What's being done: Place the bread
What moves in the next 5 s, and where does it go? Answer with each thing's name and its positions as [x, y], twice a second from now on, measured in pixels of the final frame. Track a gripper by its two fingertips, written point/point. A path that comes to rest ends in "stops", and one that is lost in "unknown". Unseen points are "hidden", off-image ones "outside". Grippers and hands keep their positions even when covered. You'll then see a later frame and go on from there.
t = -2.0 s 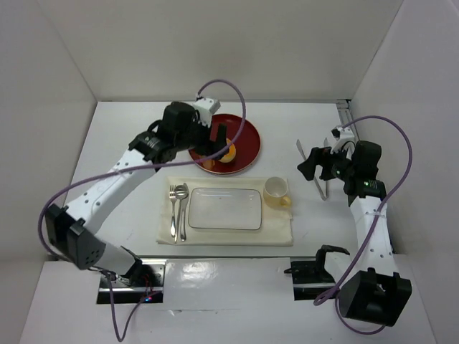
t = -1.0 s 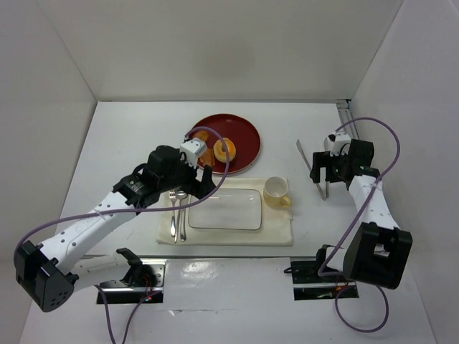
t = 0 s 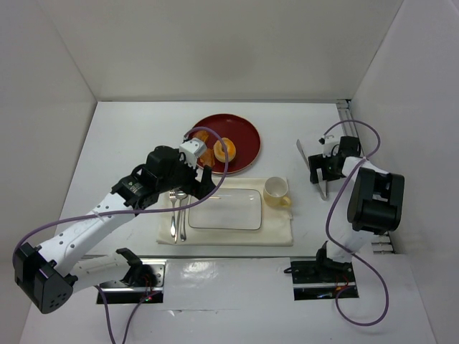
metal tongs: [318, 168] [319, 166] [316, 152] [291, 138] [269, 142] [260, 147] [255, 152] [253, 151] stops
robot's right gripper: [311, 180]/[331, 176] [315, 173]/[324, 171] [318, 167]/[320, 167] [291, 146]/[298, 142] [267, 150]/[275, 143] [260, 154]/[267, 147] [255, 161]/[261, 155] [252, 159]/[258, 153] [253, 156]/[260, 150] [253, 157]/[260, 150] [249, 155]/[256, 150]

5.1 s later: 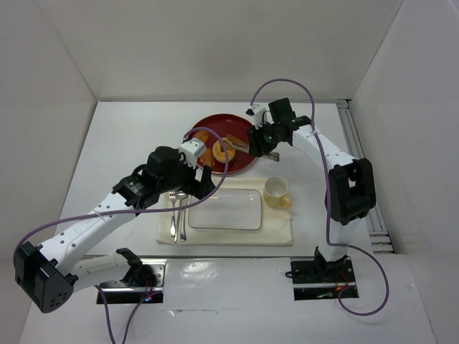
metal tongs: [250, 148] [251, 147] [256, 156] [254, 187] [250, 193] [245, 178] [237, 160] [232, 149] [229, 154] [227, 157] [235, 166]
orange bagel: [224, 150] [223, 150] [223, 161] [222, 197] [221, 212] stops
small brown croissant: [207, 158] [207, 158] [207, 158] [207, 158] [207, 158] [207, 158] [207, 158] [207, 158] [207, 159] [208, 159] [213, 169]
robot's right gripper: [249, 155]/[256, 150] [252, 155]/[255, 153] [256, 153]/[259, 151] [255, 199]/[257, 195] [254, 205]/[260, 194] [250, 185]/[256, 174] [239, 163]/[246, 156] [234, 156]/[241, 149] [229, 164]/[237, 156] [229, 163]/[233, 159] [237, 157]/[240, 153]

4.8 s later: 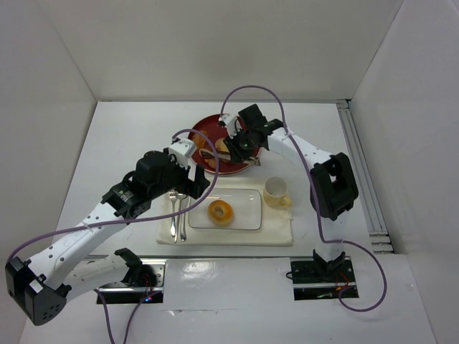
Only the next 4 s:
metal tongs: [229, 157] [244, 180] [248, 199] [248, 202] [256, 185] [283, 166] [315, 163] [321, 172] [321, 178]
small brown croissant: [209, 158] [219, 185] [222, 209] [223, 217] stops
robot's right gripper: [232, 161]/[236, 157] [247, 179]/[249, 174] [253, 207]/[255, 200] [253, 210]/[257, 198] [252, 198]/[256, 186] [282, 163]/[293, 154] [310, 169]/[323, 165] [316, 179]/[328, 178] [311, 184]/[328, 183]

